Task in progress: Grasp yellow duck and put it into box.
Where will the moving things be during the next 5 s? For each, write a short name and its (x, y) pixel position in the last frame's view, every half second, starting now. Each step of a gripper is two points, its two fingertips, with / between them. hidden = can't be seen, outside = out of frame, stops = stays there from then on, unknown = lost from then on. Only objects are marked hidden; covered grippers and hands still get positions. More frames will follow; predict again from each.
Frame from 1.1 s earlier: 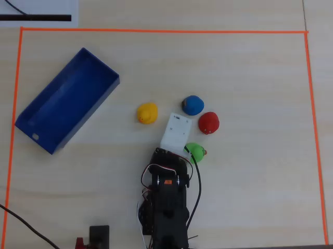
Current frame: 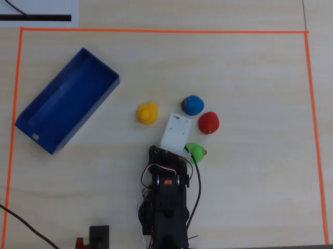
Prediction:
yellow rubber duck: (147, 113) (147, 113) (147, 113) (147, 113) hidden hidden hidden hidden (54, 123) (57, 120) (60, 117)
black robot gripper: (152, 146)/(168, 152) (138, 139)/(169, 151) (132, 121)/(166, 134) (129, 104)/(161, 117) (144, 109)/(160, 117) (105, 118)/(119, 123) (71, 117)/(85, 120) (54, 110)/(70, 114) (96, 116)/(109, 120) (159, 142)/(164, 143) (164, 151)/(168, 152)

